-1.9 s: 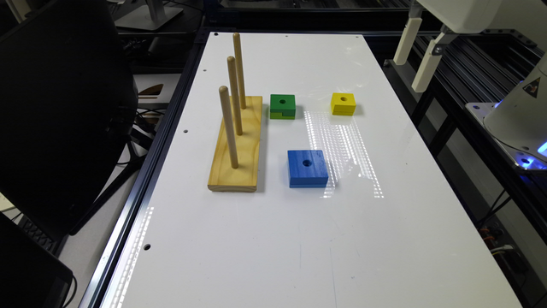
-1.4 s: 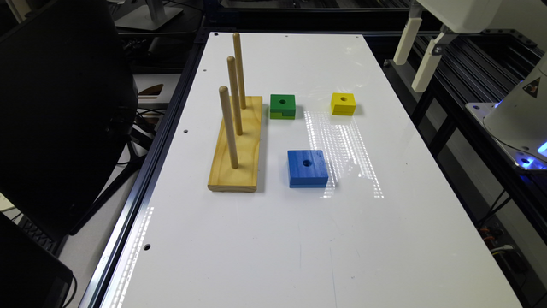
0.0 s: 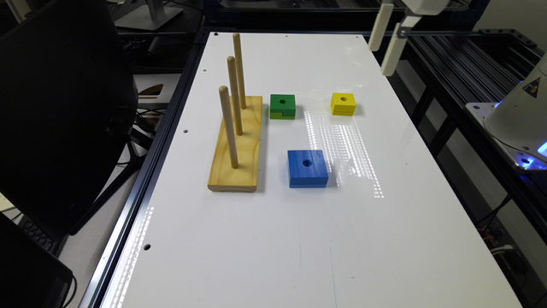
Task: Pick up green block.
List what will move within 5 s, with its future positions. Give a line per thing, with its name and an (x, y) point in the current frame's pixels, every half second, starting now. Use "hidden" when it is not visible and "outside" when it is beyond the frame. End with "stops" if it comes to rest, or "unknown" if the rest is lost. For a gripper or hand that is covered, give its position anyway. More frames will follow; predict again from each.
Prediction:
gripper: (375, 50) (349, 48) (340, 45) (327, 43) (315, 44) (303, 40) (294, 43) (292, 59) (291, 59) (291, 64) (291, 69)

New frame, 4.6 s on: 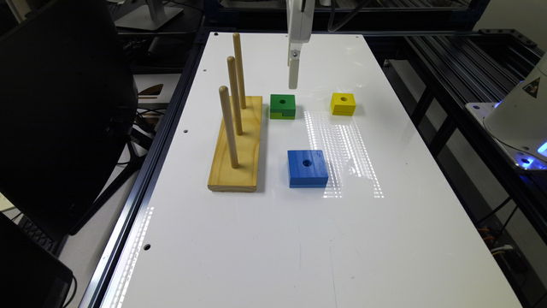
green block: (283, 106) (283, 106) (283, 106) (283, 106) (283, 106) (283, 106) (283, 106) (283, 106) (283, 106) (283, 100) (283, 93)
gripper: (291, 65) (290, 74) (288, 77) (286, 76) (283, 92) (282, 93) (282, 99) stops

